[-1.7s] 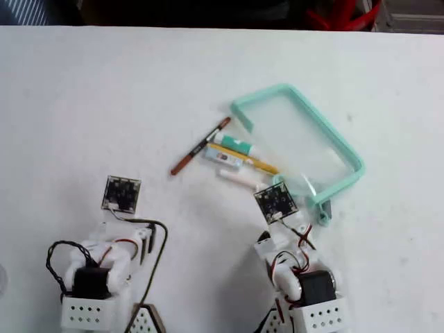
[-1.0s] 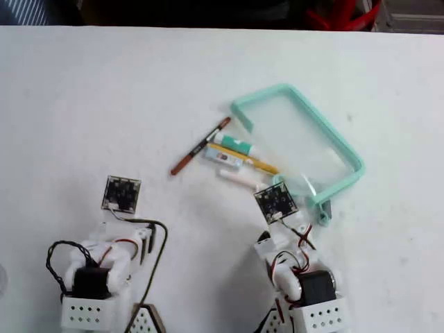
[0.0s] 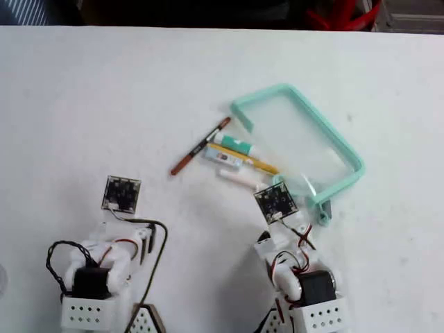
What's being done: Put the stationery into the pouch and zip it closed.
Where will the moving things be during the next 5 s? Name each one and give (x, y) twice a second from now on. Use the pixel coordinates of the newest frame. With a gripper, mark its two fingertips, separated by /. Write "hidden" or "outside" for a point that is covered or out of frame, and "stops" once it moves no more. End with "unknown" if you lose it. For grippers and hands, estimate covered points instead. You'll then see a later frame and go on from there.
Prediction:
left gripper: (129, 221)/(152, 223) (129, 221)/(152, 223) (129, 221)/(152, 223) (129, 221)/(152, 223) (129, 221)/(152, 223) (129, 221)/(152, 223) (129, 221)/(152, 223) (129, 221)/(152, 223) (129, 216)/(152, 218) (127, 191)/(151, 191) (127, 183)/(152, 182)
right gripper: (266, 231)/(280, 225) (266, 231)/(280, 225) (266, 231)/(280, 225) (266, 231)/(280, 225) (266, 231)/(280, 225) (266, 231)/(280, 225) (266, 231)/(280, 225) (266, 231)/(280, 225) (266, 229)/(280, 224) (265, 221)/(279, 216) (264, 213)/(278, 207)

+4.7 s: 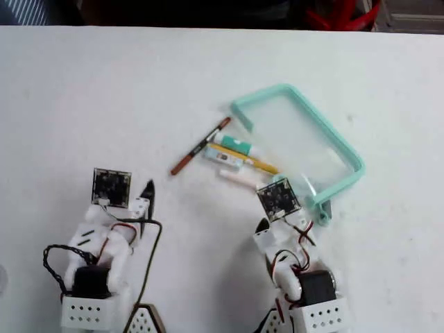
left gripper: (126, 181)/(151, 180) (127, 185)/(152, 184) (128, 187)/(152, 187) (129, 188)/(152, 189) (129, 189)/(153, 191) (129, 190)/(153, 193) (129, 190)/(153, 193) (129, 190)/(153, 193) (129, 190)/(153, 193) (129, 190)/(153, 193) (125, 188)/(148, 190)
right gripper: (264, 218)/(279, 212) (263, 209)/(278, 204) stops

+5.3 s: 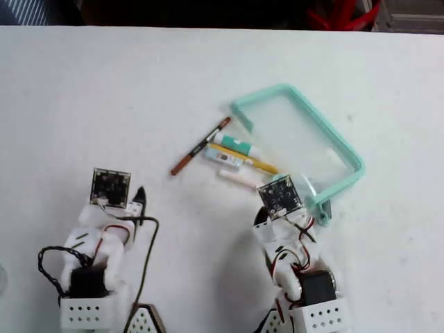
left gripper: (118, 185)/(142, 186) (118, 185)/(142, 186) (118, 185)/(142, 186) (104, 177)/(129, 175) (101, 172)/(125, 169) (112, 177)/(136, 177) (124, 185)/(148, 188) (118, 184)/(142, 186) (108, 182)/(132, 181) (110, 185)/(138, 198) (119, 193)/(154, 229)
right gripper: (263, 206)/(277, 200) (263, 206)/(277, 200) (263, 206)/(277, 200) (281, 191)/(295, 188) (296, 180)/(310, 179) (288, 187)/(303, 184) (272, 199)/(287, 195) (261, 194)/(275, 187) (251, 183)/(263, 175) (246, 184)/(257, 175) (245, 191)/(254, 183)

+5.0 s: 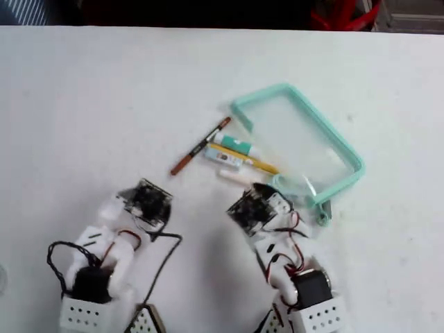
left gripper: (119, 193)/(154, 229) (137, 174)/(178, 205) (158, 166)/(202, 197) (154, 166)/(198, 188) (154, 165)/(197, 187) (154, 165)/(197, 187) (155, 166)/(198, 189) (156, 167)/(198, 191) (161, 172)/(201, 197) (179, 192)/(210, 224) (198, 213)/(219, 250)
right gripper: (245, 191)/(254, 183) (258, 192)/(270, 184) (269, 191)/(284, 184) (284, 185)/(299, 181) (292, 185)/(307, 182) (309, 182)/(322, 181) (317, 182)/(330, 181) (325, 181)/(338, 182) (331, 181)/(344, 182) (329, 180)/(342, 181) (326, 180)/(340, 180)

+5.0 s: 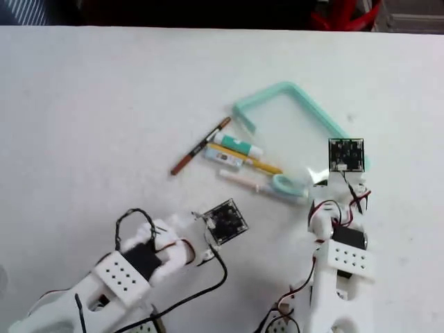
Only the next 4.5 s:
clear pouch with teal trim: (301, 142) (301, 142) (301, 142) (301, 142) (300, 141) (303, 134) (305, 133) (307, 132) (308, 129) (310, 127)
left gripper: (198, 213)/(219, 250) (185, 200)/(210, 231) (172, 186)/(202, 212) (176, 150)/(194, 156) (174, 154)/(188, 159) (174, 154)/(188, 159) (174, 155)/(188, 159) (173, 155)/(193, 163) (171, 156)/(199, 168) (169, 157)/(205, 173)
right gripper: (326, 180)/(340, 180) (326, 179)/(340, 180) (327, 178)/(340, 179) (327, 184)/(341, 184) (325, 194)/(336, 193) (325, 189)/(332, 187) (326, 189)/(332, 188) (329, 184)/(334, 183) (332, 178)/(337, 177) (335, 171)/(341, 171)

